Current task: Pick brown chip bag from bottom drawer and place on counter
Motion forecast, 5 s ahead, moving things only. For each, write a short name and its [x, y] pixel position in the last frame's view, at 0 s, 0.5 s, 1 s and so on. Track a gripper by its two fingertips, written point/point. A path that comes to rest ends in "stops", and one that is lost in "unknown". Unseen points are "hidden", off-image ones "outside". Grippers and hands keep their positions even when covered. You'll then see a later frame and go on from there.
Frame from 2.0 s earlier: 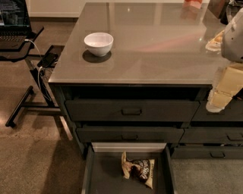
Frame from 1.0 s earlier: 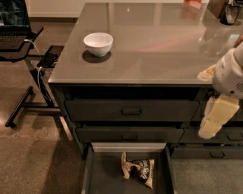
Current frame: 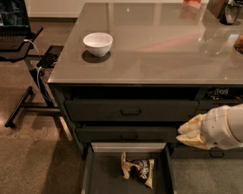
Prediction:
robot gripper: [178, 131]/[177, 138] [172, 138]/[171, 143] [165, 144]/[164, 148] [163, 144]/[158, 153] [170, 130]/[153, 159] [182, 123]/[159, 155] [183, 121]/[160, 157] [174, 131]/[158, 168] [165, 144]/[154, 180] [163, 145]/[152, 181] [158, 150]/[148, 184]

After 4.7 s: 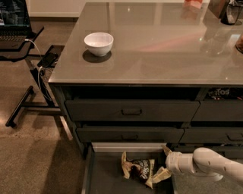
robot gripper: [162, 145]/[151, 181] [156, 152]/[147, 185] [152, 156]/[143, 189] [148, 159]/[139, 191] [147, 158]/[136, 188] [145, 158]/[134, 184] [141, 162]/[135, 178] [139, 166]/[136, 173] [139, 167]/[137, 172] [141, 169]/[139, 172] [145, 167]/[143, 171]

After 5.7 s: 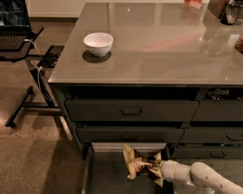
brown chip bag: [144, 166] [145, 158] [147, 151] [148, 143] [148, 133] [147, 121] [147, 107] [147, 94] [147, 80] [152, 60] [154, 41]
robot gripper: [150, 162]/[148, 166] [152, 154]/[151, 159] [155, 146]/[153, 151] [156, 139]/[155, 143] [156, 130]/[155, 135] [158, 116]/[156, 122] [159, 102]/[157, 109] [160, 88]/[158, 95] [161, 74]/[159, 81] [163, 55]/[161, 61] [164, 36]/[161, 42]

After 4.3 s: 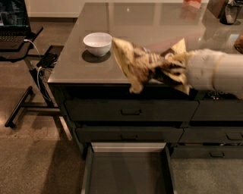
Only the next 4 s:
brown chip bag: [151, 66] [153, 47] [147, 33] [142, 26] [148, 30] [152, 38] [152, 39] [151, 41] [151, 44]
robot gripper: [162, 61]/[160, 67] [164, 42]/[161, 49] [157, 29]/[154, 35] [151, 23]/[148, 29] [156, 27]/[153, 33] [161, 34]/[158, 40] [162, 34]/[158, 41] [166, 28]/[155, 46] [176, 13]/[150, 60]

